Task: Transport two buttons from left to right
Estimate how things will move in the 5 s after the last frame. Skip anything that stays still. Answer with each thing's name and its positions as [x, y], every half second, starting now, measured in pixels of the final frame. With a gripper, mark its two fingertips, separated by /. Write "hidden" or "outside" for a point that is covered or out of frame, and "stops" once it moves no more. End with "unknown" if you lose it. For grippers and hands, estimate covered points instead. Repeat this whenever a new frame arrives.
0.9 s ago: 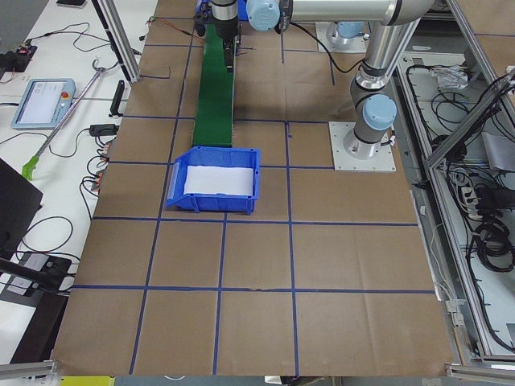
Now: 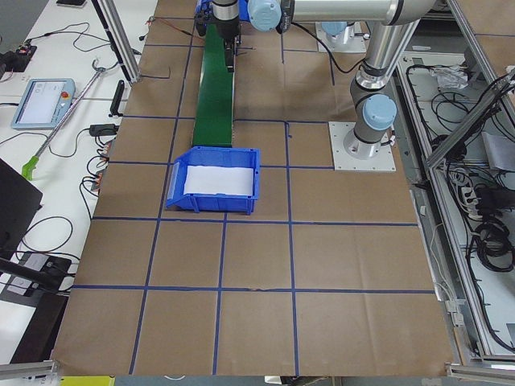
robot's right gripper: outside outside outside [221, 3]/outside [221, 3]/outside outside outside outside outside outside outside

